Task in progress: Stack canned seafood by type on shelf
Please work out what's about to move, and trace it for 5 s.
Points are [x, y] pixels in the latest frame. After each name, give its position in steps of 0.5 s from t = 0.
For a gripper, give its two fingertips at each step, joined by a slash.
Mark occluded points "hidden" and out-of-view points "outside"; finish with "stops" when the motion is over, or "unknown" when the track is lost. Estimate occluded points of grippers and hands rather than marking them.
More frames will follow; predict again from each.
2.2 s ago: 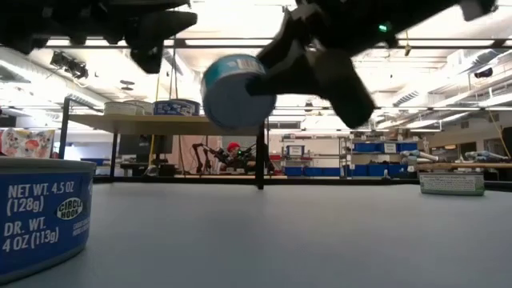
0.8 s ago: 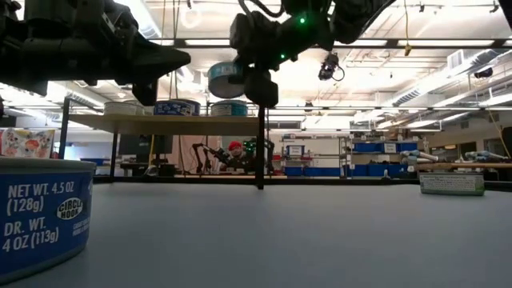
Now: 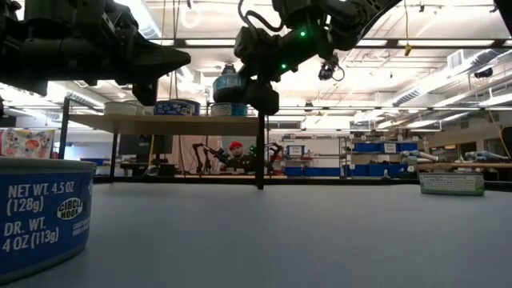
robot's left gripper: [189, 57]/[189, 56] [189, 57]/[189, 56] [189, 57]/[189, 56] [189, 57]/[189, 56] [189, 57]/[189, 56] [189, 57]/[189, 56] [189, 58]/[189, 57] [189, 53]/[189, 52] [200, 42]/[200, 41] [207, 45]/[207, 45] [207, 54]/[206, 54]
robot's right gripper: [234, 94]/[235, 80] [233, 95]/[237, 81] [226, 79]/[234, 72] [227, 79]/[230, 76] [225, 83]/[225, 83] [230, 86]/[230, 86] [224, 65]/[224, 65] [260, 48]/[260, 48] [347, 102]/[347, 102] [442, 142]/[442, 142] [472, 171]/[472, 171]

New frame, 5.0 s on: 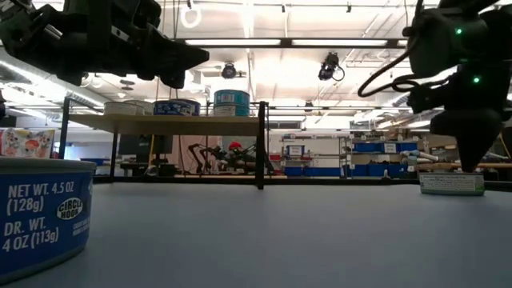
green Bumble Bee tuna can: [452, 183] [450, 167] [467, 167] [503, 166] [510, 165] [506, 164] [422, 150] [321, 150] [235, 164] [220, 172] [223, 179]
robot's left gripper: [207, 54]/[206, 54] [207, 54]/[207, 54] [207, 54]/[207, 54] [207, 55]/[207, 55] [207, 55]/[206, 55] [207, 55]/[207, 55] [207, 54]/[207, 54] [207, 53]/[206, 53] [207, 55]/[206, 54] [205, 53]/[204, 53] [188, 75]/[188, 74]
robot's right gripper: [472, 171]/[472, 171] [441, 176]/[441, 176] [405, 129]/[405, 129] [472, 117]/[472, 115] outside/[509, 112] outside [434, 141]/[435, 150] [317, 157]/[326, 170] [226, 158]/[239, 173] [221, 159]/[242, 172] [244, 167]/[258, 172]

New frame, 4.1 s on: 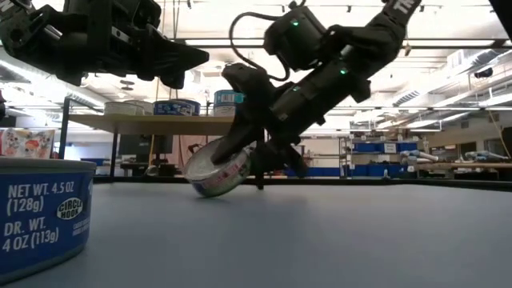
green Bumble Bee tuna can: [218, 167] [221, 174] [224, 180] [227, 186] [227, 186] [216, 185] [207, 185] stops
robot's left gripper: [207, 55]/[206, 55] [201, 56]/[201, 56] [184, 77]/[183, 77] [176, 102]/[176, 102] [164, 113]/[164, 113] [165, 121]/[164, 121] [171, 110]/[171, 110] [176, 113]/[175, 113] [163, 123]/[162, 122] [163, 131]/[161, 131] [187, 152]/[181, 156]
robot's right gripper: [215, 158]/[230, 175] [222, 156]/[241, 168] [248, 169]/[260, 173] [260, 167]/[260, 167] [272, 139]/[271, 139] [249, 184]/[249, 184] [242, 167]/[242, 167] [236, 162]/[236, 162] [213, 171]/[213, 171] [233, 174]/[233, 174] [246, 160]/[246, 160]

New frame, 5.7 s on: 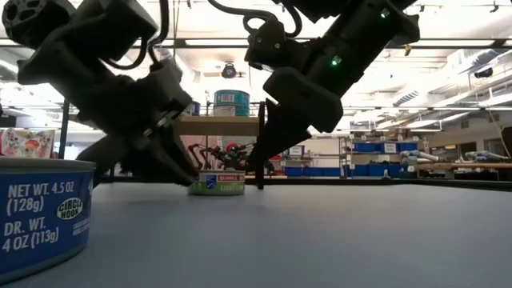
green Bumble Bee tuna can: [216, 183] [218, 183] [217, 181] [217, 179] [217, 177] [217, 180] [218, 182] [218, 181] [217, 174] [216, 167] [215, 162]
robot's left gripper: [195, 177]/[189, 185] [205, 171]/[200, 179] [205, 174]/[201, 179] [205, 174]/[205, 175] [212, 157]/[212, 157] [202, 151]/[199, 153] [210, 175]/[202, 185] [211, 177]/[210, 177] [215, 165]/[215, 165] [213, 138]/[213, 138] [222, 118]/[222, 118]
robot's right gripper: [253, 162]/[253, 162] [253, 163]/[253, 162] [253, 163]/[253, 163] [253, 163]/[253, 163] [255, 163]/[255, 163] [260, 163]/[260, 162] [260, 163]/[260, 162] [261, 163]/[261, 163] [268, 160]/[268, 156] [267, 164]/[267, 148] [239, 174]/[243, 149]

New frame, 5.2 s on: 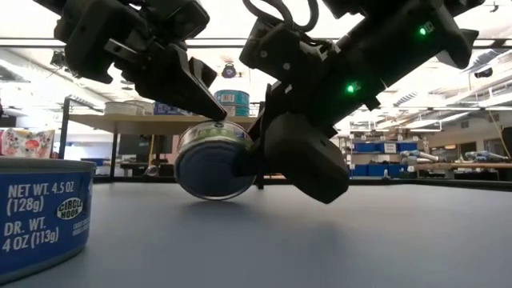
green Bumble Bee tuna can: [215, 161] [213, 165] [199, 180] [194, 186] [194, 186] [209, 186] [204, 184] [205, 183] [206, 183] [204, 183] [210, 168]
robot's left gripper: [222, 116]/[222, 116] [218, 130]/[212, 131] [205, 147]/[199, 150] [182, 152]/[181, 153] [175, 157]/[164, 161] [186, 173]/[173, 183] [201, 163]/[200, 165] [198, 165]/[191, 175] [196, 172]/[189, 181] [198, 173]/[198, 174] [212, 133]/[212, 133]
robot's right gripper: [237, 172]/[242, 149] [239, 168]/[245, 149] [244, 176]/[255, 152] [255, 154]/[259, 152] [238, 140]/[239, 140] [239, 141]/[239, 141] [243, 143]/[243, 142] [244, 144]/[244, 143] [244, 144]/[244, 143] [249, 137]/[249, 134] [261, 140]/[260, 128]

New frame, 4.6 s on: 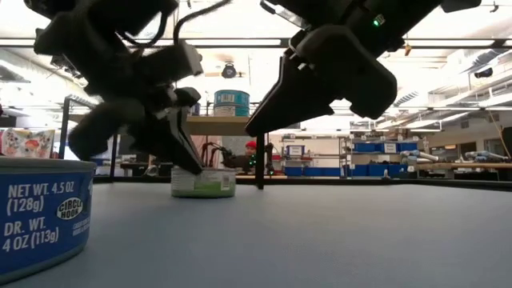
green Bumble Bee tuna can: [203, 182] [211, 164] [227, 149] [227, 148] [221, 184] [221, 184] [223, 180] [228, 169] [233, 158] [236, 145] [225, 157]
robot's left gripper: [201, 170]/[201, 170] [214, 130]/[214, 130] [233, 109]/[233, 109] [241, 95]/[241, 95] [232, 112]/[228, 110] [209, 166]/[201, 171] [211, 178]/[203, 185] [216, 181]/[214, 183] [227, 153]/[227, 153] [242, 110]/[242, 110] [257, 86]/[257, 86]
robot's right gripper: [251, 132]/[252, 128] [261, 141]/[259, 127] [254, 136]/[253, 113] [250, 137]/[251, 121] [251, 131]/[251, 127] [253, 137]/[254, 130] [253, 138]/[254, 130] [254, 138]/[255, 131] [281, 155]/[277, 140] [276, 142]/[272, 112] [261, 134]/[259, 105]

